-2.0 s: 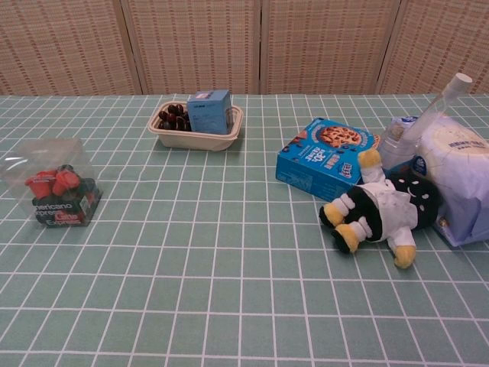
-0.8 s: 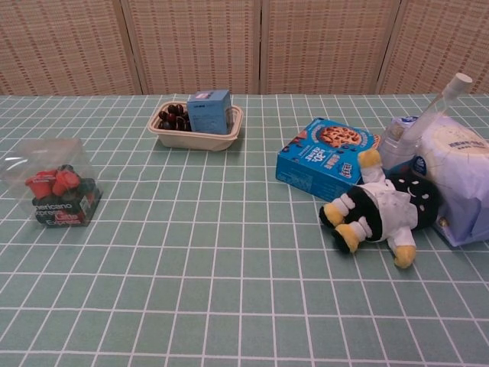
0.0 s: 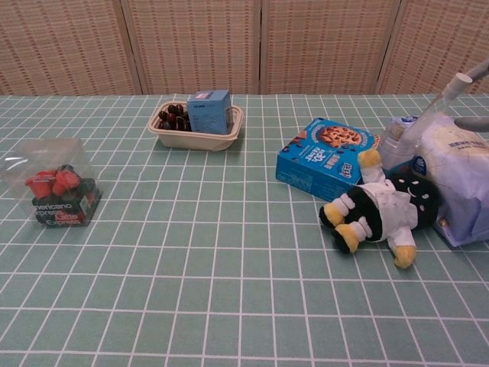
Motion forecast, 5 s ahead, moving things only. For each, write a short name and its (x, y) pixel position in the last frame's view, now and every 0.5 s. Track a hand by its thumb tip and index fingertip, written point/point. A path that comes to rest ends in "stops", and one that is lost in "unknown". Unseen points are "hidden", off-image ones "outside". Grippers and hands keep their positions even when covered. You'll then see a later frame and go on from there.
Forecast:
clear test tube with white cap: (427, 119) (427, 118) (431, 117) (440, 106) (450, 83) (456, 69) (428, 84) (402, 85) (406, 84) (402, 86) (409, 83)
right robot hand: (455, 122)/(457, 84) (428, 119)/(429, 86) (424, 113)/(423, 106) (435, 97)/(434, 91) (452, 54)/(451, 50) (465, 5)/(469, 3) (424, 26)/(435, 17) (399, 28)/(410, 19) (400, 26)/(410, 18) (391, 35)/(402, 27) (399, 27)/(410, 18)

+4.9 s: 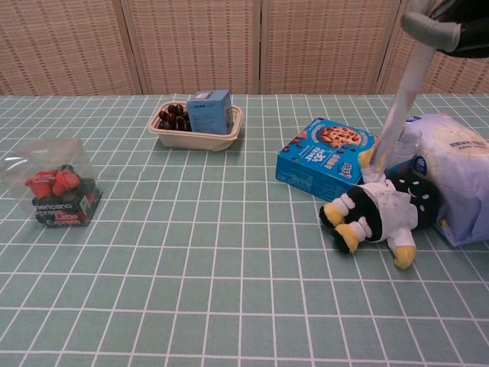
clear test tube with white cap: (410, 80) (403, 93) (410, 83) (400, 94) (406, 100) (416, 86) (435, 56) (452, 40) (438, 58) (425, 76) (416, 96)
right robot hand: (403, 21)/(413, 11) (384, 53)/(395, 45) (403, 24)/(413, 15) (386, 53)/(397, 45) (387, 64)/(398, 57) (406, 36)/(416, 31) (436, 2)/(446, 0) (449, 0)/(457, 0) (428, 10)/(439, 7) (411, 40)/(422, 36) (400, 69)/(411, 66)

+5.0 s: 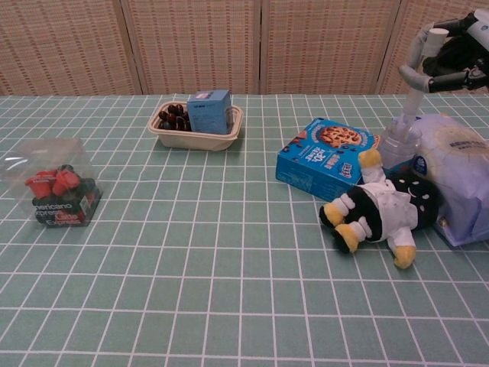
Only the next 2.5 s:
clear test tube with white cap: (416, 96) (416, 109) (419, 112) (425, 117) stops
right robot hand: (400, 69)/(411, 66) (401, 83)/(412, 80) (404, 87)/(413, 83) (403, 102)/(413, 90) (417, 92)/(425, 64) outside

